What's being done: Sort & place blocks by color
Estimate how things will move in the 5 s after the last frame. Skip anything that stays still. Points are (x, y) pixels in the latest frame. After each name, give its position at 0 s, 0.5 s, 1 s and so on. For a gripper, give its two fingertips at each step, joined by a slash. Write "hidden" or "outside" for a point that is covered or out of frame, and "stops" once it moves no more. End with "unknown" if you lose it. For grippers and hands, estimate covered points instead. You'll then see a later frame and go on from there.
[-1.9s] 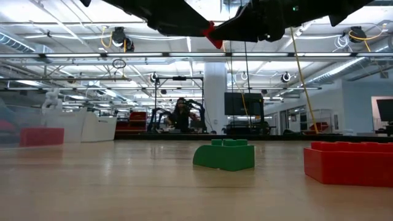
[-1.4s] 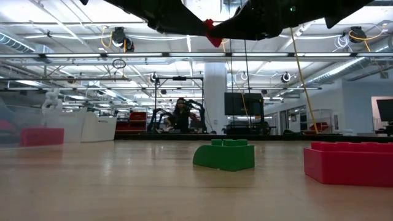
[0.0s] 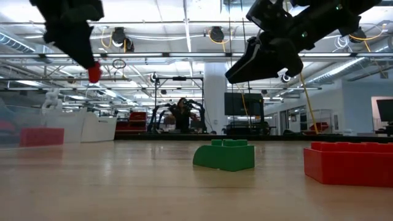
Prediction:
small red curved block: (94, 72) (61, 95) (59, 116) (61, 131) stops
long red block: (352, 163) (352, 163) (352, 163) (352, 163) (352, 163) (353, 164) (348, 163) (307, 131) (235, 26) (216, 27) (211, 26)
robot's left gripper: (92, 69)/(97, 67) (53, 80)/(60, 82) (70, 83)/(82, 87) (153, 48)/(160, 40) (164, 44)/(172, 36) (163, 45)/(171, 36) (163, 44)/(170, 35) (164, 42)/(172, 32) (184, 7)/outside (198, 15)/(197, 2) (196, 18)/(195, 8)
robot's right gripper: (231, 80)/(228, 77) (235, 86)/(233, 83) (237, 81)/(235, 82) (320, 47)/(291, 65) outside/(347, 95) outside/(353, 147) (377, 189)/(327, 175) (314, 154)/(299, 148) (233, 22)/(233, 23) (217, 37)/(218, 34) (213, 29)/(214, 28)

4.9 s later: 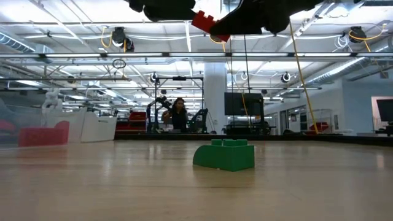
long red block: (211, 26) (211, 24) (211, 22) (211, 26) (209, 26) (193, 35) (129, 45) (83, 68) hidden hidden hidden
robot's left gripper: (196, 18)/(195, 7) (193, 21)/(194, 15) (206, 20)/(207, 13) (207, 16)/(208, 10) (206, 17)/(207, 14) (197, 25)/(199, 24) (126, 41)/(129, 42) (66, 71)/(73, 72) (62, 75)/(74, 79) (89, 70)/(98, 71) outside
robot's right gripper: (213, 29)/(214, 28) (211, 24)/(212, 24) (210, 22)/(211, 23) (213, 32)/(213, 31) (212, 29)/(213, 29) (211, 29)/(213, 29) (213, 35)/(216, 33) (213, 35)/(216, 33) (213, 35)/(216, 33) (216, 41)/(219, 44) (289, 43)/(272, 58)

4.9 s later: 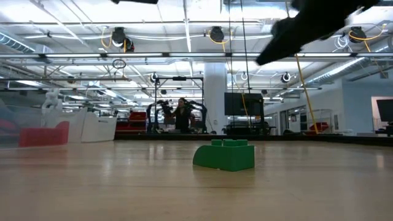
long green block: hidden hidden hidden hidden hidden hidden hidden (365, 150) (342, 149) (342, 149) (338, 148)
robot's left gripper: (158, 2)/outside (187, 7)/outside (192, 16)/(188, 5) (192, 17)/(188, 6) (191, 17)/(188, 6) (192, 18)/(189, 7) (192, 18)/(189, 7) (192, 18)/(189, 7) (191, 21)/(188, 11) stops
robot's right gripper: (271, 50)/(259, 60) outside outside outside outside outside outside outside/(384, 146) (370, 99)/(342, 106) (363, 104)/(337, 109) (368, 147)/(333, 141)

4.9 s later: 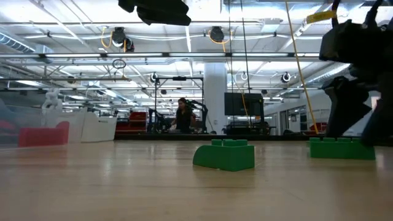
long green block: (342, 149) (326, 147) (266, 109) (221, 41) (219, 41) (216, 38) (215, 38) (209, 48) (170, 61) (122, 77) hidden
robot's left gripper: (190, 22)/(187, 12) (191, 22)/(188, 11) (191, 22)/(189, 12) (187, 33)/(188, 28) (191, 29)/(191, 17) (201, 41)/(205, 28) (204, 33)/(210, 21) (204, 37)/(207, 32) (164, 54)/(170, 55) (113, 72)/(121, 74) (94, 82)/(103, 86)
robot's right gripper: (362, 138)/(331, 134) (339, 147)/(322, 141) (275, 108)/(272, 106) (228, 39)/(228, 38) (225, 42)/(226, 41) (222, 37)/(222, 36) (221, 37)/(222, 36) (221, 35)/(222, 35) (219, 23)/(221, 23) (223, 10)/(225, 11) (229, 1)/(231, 2)

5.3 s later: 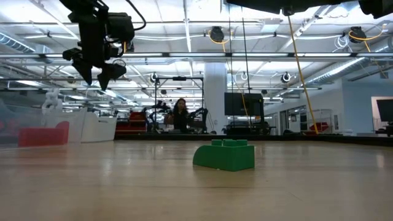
robot's left gripper: (92, 84)/(105, 90) (127, 83)/(139, 83) (165, 33)/(160, 16) outside outside outside outside outside (190, 17)/(189, 2) (205, 12)/outside (212, 30)/(217, 13)
robot's right gripper: (229, 1)/(231, 2) (229, 5)/(233, 9) (242, 49)/(244, 53) (320, 80)/(316, 88) outside outside outside (345, 126)/(339, 128) (231, 38)/(231, 39) (224, 36)/(223, 37) (220, 27)/(220, 30)

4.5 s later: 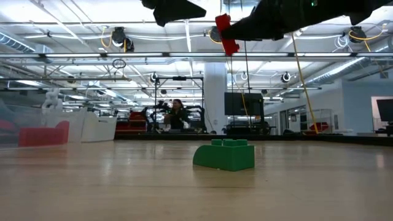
long red block: (227, 34) (226, 30) (224, 26) (224, 25) (225, 26) (227, 31) (233, 47) (236, 57) (235, 57) (233, 52) (232, 48)
robot's left gripper: (205, 12)/outside (212, 30)/(217, 13) (215, 22)/outside (223, 27)/(230, 12) (226, 25)/(231, 14) (226, 26)/(230, 16) (226, 23)/(230, 13) (227, 23)/(228, 18) (220, 39)/(223, 35) (216, 42)/(226, 33) (221, 34)/(229, 21)
robot's right gripper: (224, 36)/(223, 37) (220, 27)/(220, 30) (220, 28)/(220, 30) (220, 27)/(219, 29) (221, 29)/(220, 32) (223, 38)/(222, 40) (236, 64)/(232, 62) (232, 58)/(230, 56) (231, 59)/(230, 57) (230, 54)/(229, 53) (227, 49)/(227, 48)

